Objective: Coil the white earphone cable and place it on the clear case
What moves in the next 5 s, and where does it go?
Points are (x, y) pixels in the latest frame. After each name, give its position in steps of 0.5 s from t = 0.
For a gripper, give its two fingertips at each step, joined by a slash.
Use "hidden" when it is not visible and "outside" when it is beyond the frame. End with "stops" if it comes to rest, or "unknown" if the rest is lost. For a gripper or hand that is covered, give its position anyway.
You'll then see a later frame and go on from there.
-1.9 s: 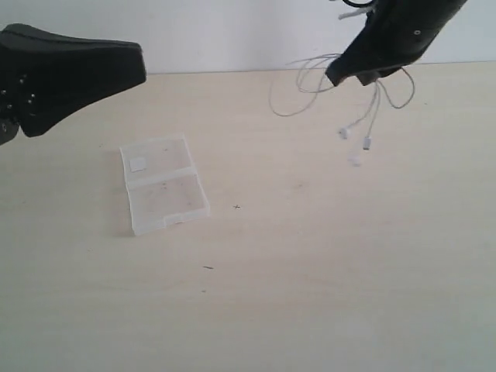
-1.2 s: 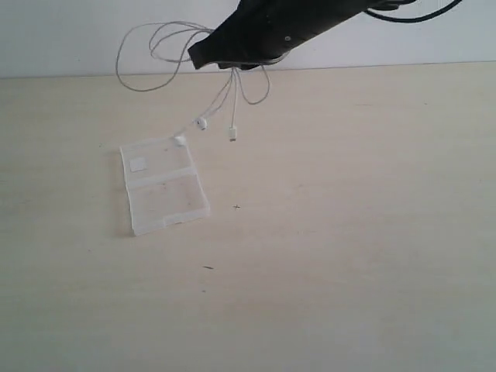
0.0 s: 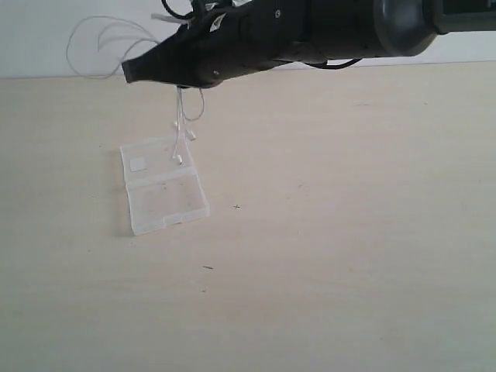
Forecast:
white earphone cable: (146, 76) (149, 100) (153, 124) (156, 143) (160, 156) (164, 168) (165, 170) (164, 171) (162, 173) stops
robot's right gripper: (166, 72)/(170, 71) (186, 56)/(190, 55) (170, 111)/(174, 111) (174, 143)/(177, 143) (180, 168)/(183, 168) (168, 168)/(192, 167) (165, 160)/(213, 154) (150, 156)/(200, 145) (122, 177)/(182, 156) (108, 166)/(173, 143) (133, 195)/(191, 165)

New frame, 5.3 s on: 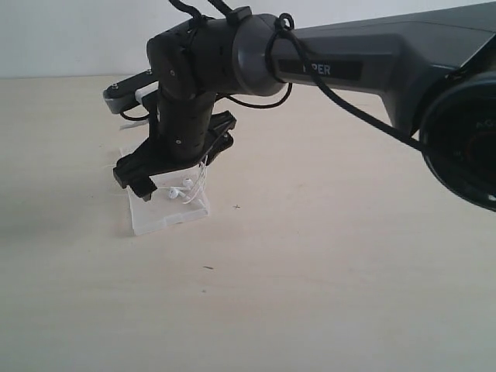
robot's right gripper: (145, 195)/(202, 162) (135, 193)/(193, 160) (167, 204)/(206, 150) (176, 206)/(189, 140) (173, 194)/(184, 126) (137, 178)/(171, 115) (161, 119)/(162, 118) (214, 131)/(214, 131) (350, 202)/(350, 202) (356, 207)/(356, 207) (356, 206)/(356, 206)

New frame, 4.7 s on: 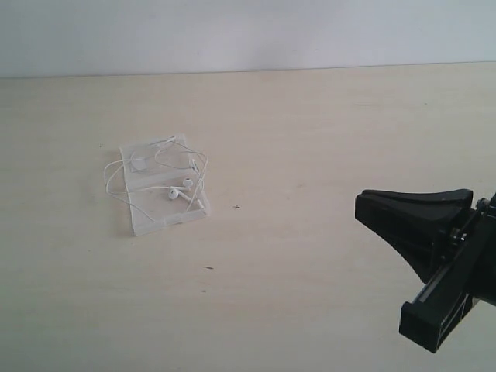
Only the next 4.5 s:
robot's right gripper: (356, 206)/(356, 206) (356, 206)/(356, 206) (356, 206)/(356, 206) (356, 206)/(356, 206) (421, 161)/(421, 161) outside outside stops

